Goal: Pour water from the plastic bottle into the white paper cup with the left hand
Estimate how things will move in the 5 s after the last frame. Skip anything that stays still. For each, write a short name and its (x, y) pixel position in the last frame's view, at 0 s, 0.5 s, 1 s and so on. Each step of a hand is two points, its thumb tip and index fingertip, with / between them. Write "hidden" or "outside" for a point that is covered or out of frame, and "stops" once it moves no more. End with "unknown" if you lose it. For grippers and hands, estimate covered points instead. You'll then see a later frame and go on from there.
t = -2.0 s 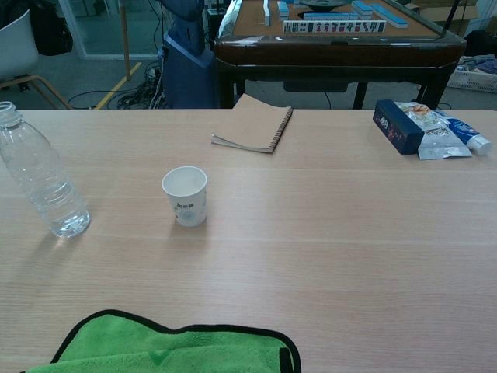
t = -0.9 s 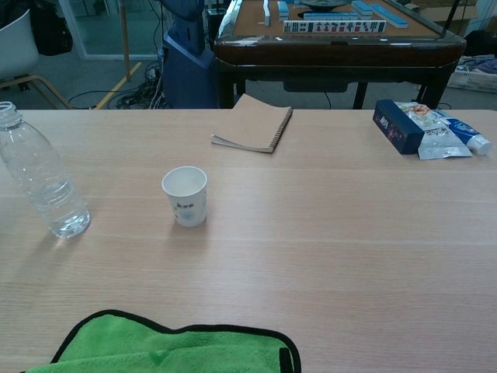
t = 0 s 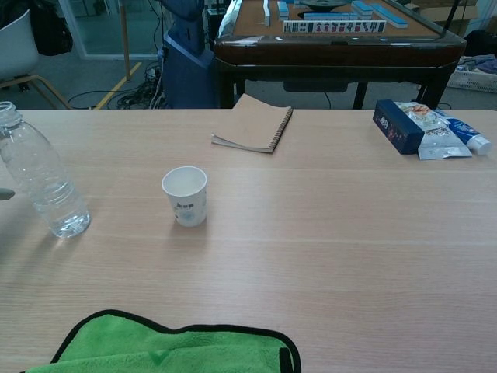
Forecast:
clear plastic water bottle: (42, 172) (42, 172) (43, 172) (45, 172) (49, 172) (55, 173) (58, 173) (61, 175) (65, 178) (65, 178) (64, 173)
left robot hand: (14, 194)/(11, 135) (39, 197)/(36, 143) (54, 198)/(51, 147) (63, 197)/(59, 150) (70, 197)/(67, 154) (79, 198)/(76, 157) (85, 196)/(83, 161) (87, 192)/(87, 167) (88, 191)/(87, 168) (89, 189)/(83, 166) (89, 185)/(82, 161)

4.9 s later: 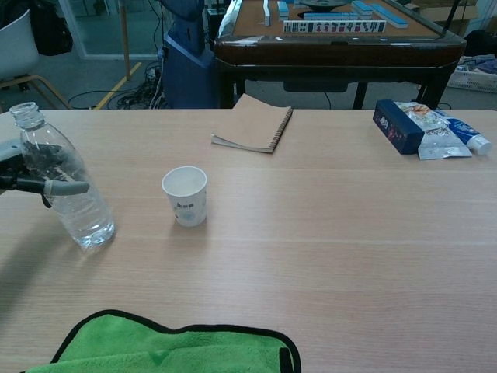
clear plastic water bottle: (64, 176) (64, 163) (57, 158) (67, 164) (80, 164) (92, 160) (102, 157) (102, 160) (101, 158) (103, 156) (107, 155)
left robot hand: (89, 186)/(82, 164) (90, 181)/(84, 153) (84, 181)/(79, 148) (89, 189)/(87, 151) (96, 189)/(101, 151) (105, 185)/(113, 146) (109, 183)/(123, 145) (105, 187)/(124, 150) (103, 185)/(125, 151) (108, 184)/(132, 150) (112, 183)/(138, 152)

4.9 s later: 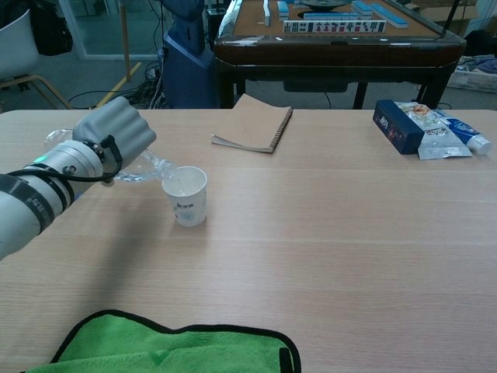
clear plastic water bottle: (107, 155) (107, 151) (110, 151) (119, 156) (124, 158) (99, 141) (75, 125) (51, 120) (37, 134) (40, 149) (40, 162)
left robot hand: (113, 184)/(137, 152) (111, 179)/(138, 149) (115, 180)/(140, 147) (125, 184)/(141, 145) (135, 182)/(138, 142) (122, 165)/(113, 126) (103, 145)/(92, 113) (81, 137)/(68, 110) (67, 149)/(52, 123) (69, 162)/(55, 138) (63, 170)/(56, 145)

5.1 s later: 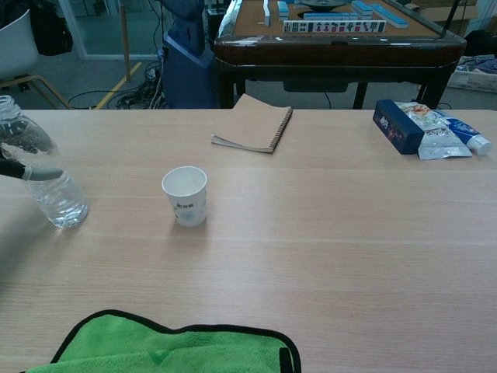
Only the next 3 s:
left robot hand: (62, 172)/(56, 147) (55, 178)/(38, 122) (37, 184)/(14, 124) outside outside outside outside

